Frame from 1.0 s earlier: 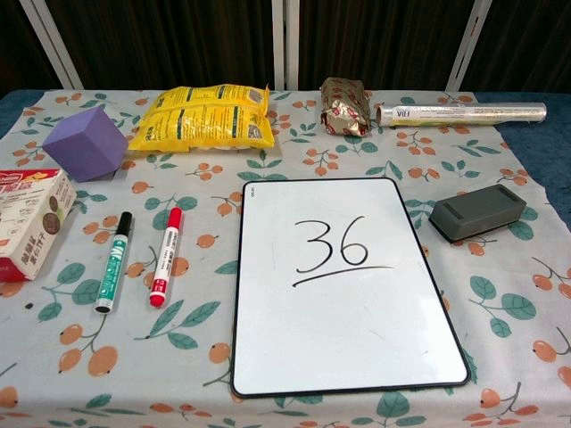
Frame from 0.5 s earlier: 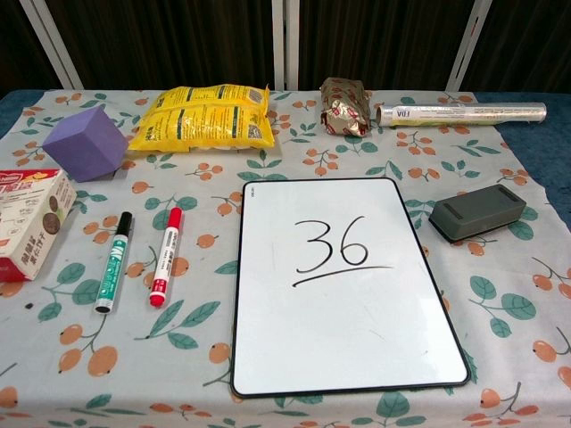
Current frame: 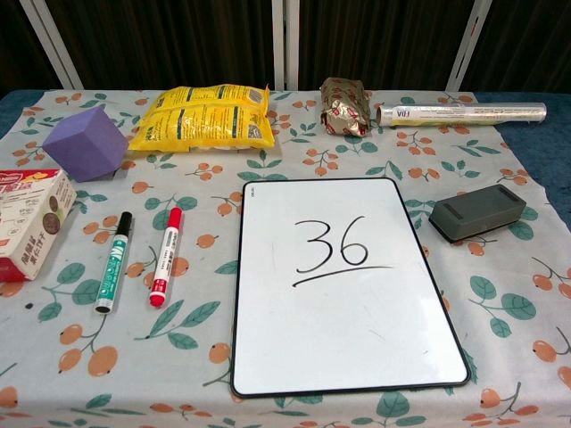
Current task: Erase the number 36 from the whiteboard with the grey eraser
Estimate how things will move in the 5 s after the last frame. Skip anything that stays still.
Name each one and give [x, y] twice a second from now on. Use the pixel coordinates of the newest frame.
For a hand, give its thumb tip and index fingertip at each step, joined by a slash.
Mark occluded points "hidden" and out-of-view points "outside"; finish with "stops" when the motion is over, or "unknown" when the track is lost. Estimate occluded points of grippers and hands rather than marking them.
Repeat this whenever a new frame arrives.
grey eraser: [477, 213] [477, 213] [477, 213] [477, 213] [477, 213] [477, 213] [477, 209] [468, 197] [424, 222] [380, 262] [358, 257]
five-fingered robot hand: outside [509, 223]/[451, 148] [492, 219]/[464, 174] [482, 227]/[445, 186] [480, 230]/[451, 200] [480, 230]/[453, 199] [479, 226]/[454, 195] [471, 215]/[445, 181] [430, 242]/[398, 206] [389, 281]/[353, 247] [367, 274]/[333, 243]

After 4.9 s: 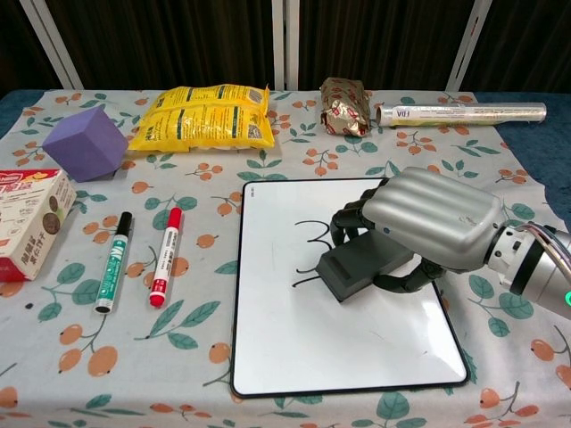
grey eraser: [365, 262] [332, 235] [290, 214] [293, 227] [325, 267] [356, 282] [369, 241] [343, 213] [333, 212] [369, 243] [418, 235]
five-fingered robot hand: [374, 280]/[339, 248] [339, 252]/[308, 221] [297, 228]/[270, 198] [301, 242]/[271, 211] [334, 282]/[297, 251] [368, 298]/[327, 267] [378, 258]/[345, 226] [351, 229]/[323, 199] [341, 226]/[312, 197] [378, 258]/[343, 229] [426, 255]/[388, 220]

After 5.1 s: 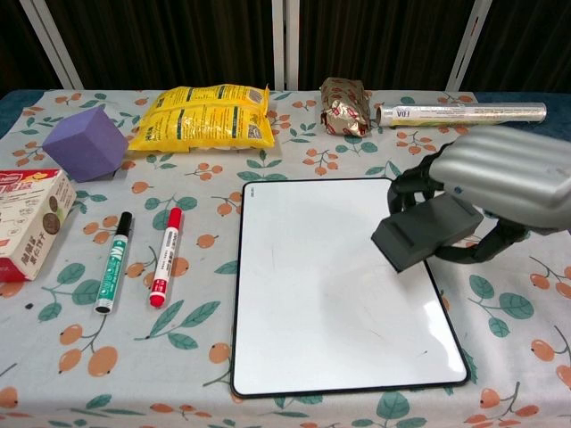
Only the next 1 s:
grey eraser: [427, 231] [532, 194] [538, 230]
five-fingered robot hand: [434, 252]/[396, 216] [539, 216]/[509, 178] [545, 249]/[515, 214]

